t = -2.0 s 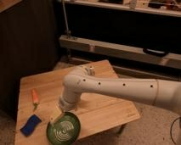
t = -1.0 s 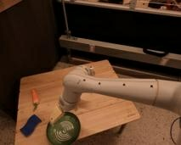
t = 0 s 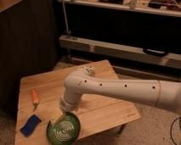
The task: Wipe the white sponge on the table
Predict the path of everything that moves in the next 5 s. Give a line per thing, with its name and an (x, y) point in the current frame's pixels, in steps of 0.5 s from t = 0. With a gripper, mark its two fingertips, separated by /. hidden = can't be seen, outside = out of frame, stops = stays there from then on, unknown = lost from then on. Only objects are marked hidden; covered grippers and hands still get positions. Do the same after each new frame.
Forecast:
robot's right gripper: (74, 111)/(54, 124) (63, 98)/(50, 118) (45, 95)/(36, 118) (45, 94)/(38, 118) (35, 92)/(39, 117) (31, 89)/(40, 113) (27, 93)/(38, 115) (28, 105)/(39, 124) (21, 110)/(32, 127) (22, 112)/(34, 128) (23, 115)/(36, 131)

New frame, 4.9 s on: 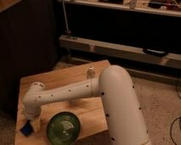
blue sponge: (31, 126) (31, 126) (31, 124) (32, 122) (33, 116) (40, 114) (41, 119) (35, 124) (27, 129) (24, 122) (33, 115)
robot's right gripper: (23, 115)/(36, 130) (23, 116)/(35, 132) (25, 119)/(33, 130) (27, 117)/(34, 128) (28, 110)/(35, 121) (36, 107)/(42, 118) (38, 111)/(44, 123) (33, 121)/(40, 133) (22, 122)/(30, 133) (18, 116)/(27, 126) (28, 108)/(36, 119)

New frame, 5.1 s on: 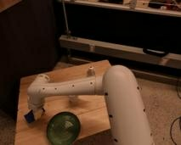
blue sponge: (34, 114) (41, 119) (40, 128) (36, 129) (33, 130) (31, 131) (31, 131) (31, 132) (31, 132) (30, 133) (30, 127)
robot's right gripper: (30, 108)/(37, 119) (37, 112)/(44, 124) (35, 121)/(42, 134) (23, 129)/(32, 142) (14, 125)/(24, 137) (18, 123)/(31, 140) (24, 124)/(35, 142) (27, 123)/(35, 141) (27, 126)/(33, 136) (26, 126)/(32, 136) (18, 123)/(25, 133)

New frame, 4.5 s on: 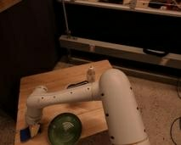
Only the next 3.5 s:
blue sponge: (30, 133) (30, 127) (30, 122) (32, 119) (38, 120) (39, 125) (33, 133) (30, 138)
robot's right gripper: (26, 126)/(32, 136) (18, 123)/(25, 133) (22, 117)/(29, 126) (31, 112)/(36, 122) (38, 114)/(43, 124) (38, 124)/(43, 134) (29, 132)/(36, 143) (20, 130)/(28, 139)

